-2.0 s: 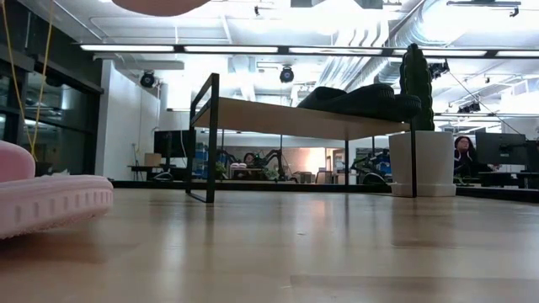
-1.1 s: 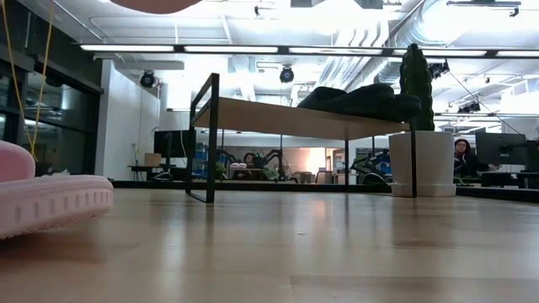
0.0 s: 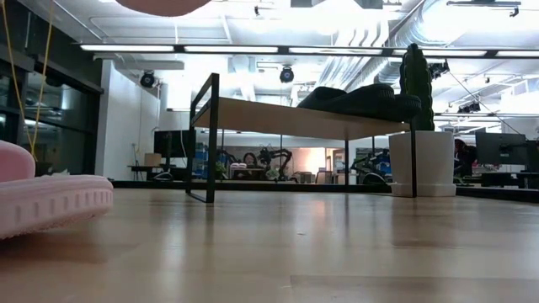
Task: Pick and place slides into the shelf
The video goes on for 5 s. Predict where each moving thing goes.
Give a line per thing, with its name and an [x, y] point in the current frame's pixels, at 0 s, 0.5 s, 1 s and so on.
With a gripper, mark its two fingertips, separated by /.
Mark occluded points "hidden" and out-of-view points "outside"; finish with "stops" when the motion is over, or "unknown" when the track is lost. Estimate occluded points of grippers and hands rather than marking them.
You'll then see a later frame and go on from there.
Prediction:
pink slide sandal: [163, 6] [166, 8] [174, 11] [175, 11] [202, 15] [226, 14] [250, 20] [277, 31] [297, 42] [285, 48] [284, 51]
robot's right gripper: outside outside outside outside outside outside outside outside outside outside [302, 10]/[301, 10]

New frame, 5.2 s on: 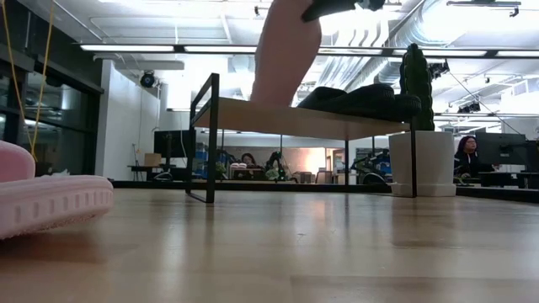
pink slide sandal: [285, 51] [288, 58] [296, 63] [299, 66] [302, 65] [302, 64] [299, 75] [302, 82] [305, 83] [306, 85] [307, 89]
robot's right gripper: [302, 18]/[302, 17] [306, 32]/[305, 32] [316, 42]/[315, 42] [324, 47]/[322, 47] [328, 46]/[325, 46] [327, 46]/[322, 49] [325, 56]/[317, 65] [330, 76]/[324, 84] [338, 72]/[332, 84] [337, 72]/[330, 85] [345, 70]/[336, 87]

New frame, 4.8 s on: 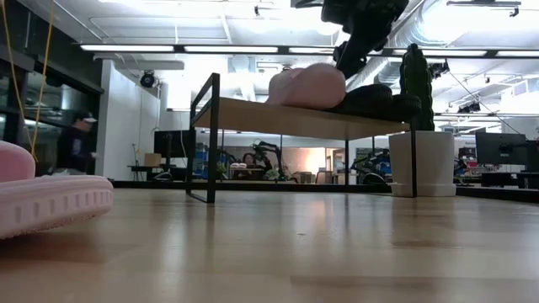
robot's left gripper: outside outside outside outside outside outside outside [211, 5]/outside stops
robot's right gripper: [340, 70]/[331, 85] [350, 68]/[340, 86] [341, 39]/[327, 58] outside [294, 26]/[283, 39] [277, 34]/[276, 35] [271, 58]/[271, 58] [279, 71]/[279, 71] [290, 82]/[290, 82] [294, 86]/[294, 86] [313, 92]/[313, 92]

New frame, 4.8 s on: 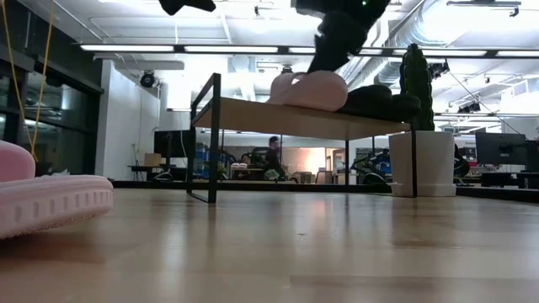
robot's left gripper: [214, 2]/outside [214, 1]/outside [214, 1]/outside [214, 1]/outside [214, 1]/outside [214, 1]/outside [214, 1]/outside [214, 1]/outside [213, 2]/outside outside [193, 15]/outside
robot's right gripper: [302, 89]/[302, 89] [306, 82]/[306, 82] [312, 83]/[312, 83] [326, 92]/[326, 92] [329, 92]/[329, 92] [329, 95]/[329, 95] [323, 87]/[325, 85] [327, 85]/[329, 83] [326, 76]/[329, 76] [310, 47]/[312, 51] outside

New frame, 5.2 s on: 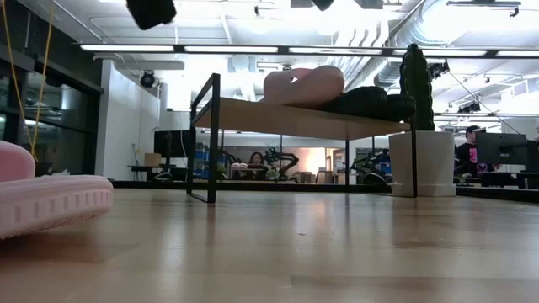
robot's left gripper: [168, 14]/outside outside outside outside outside outside outside outside outside outside outside
robot's right gripper: outside outside/[278, 1] [275, 12]/[270, 24] outside/[273, 10] outside outside outside outside outside stops

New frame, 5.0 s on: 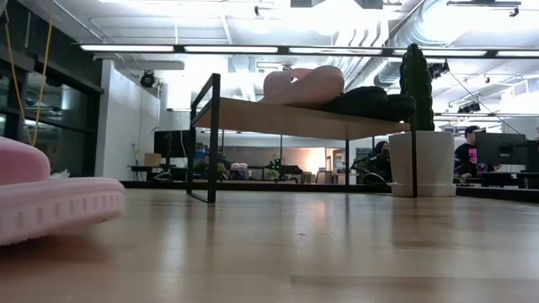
pink slide sandal: [51, 194] [51, 197] [64, 170] [84, 108] [85, 45] [35, 19] hidden hidden hidden hidden hidden

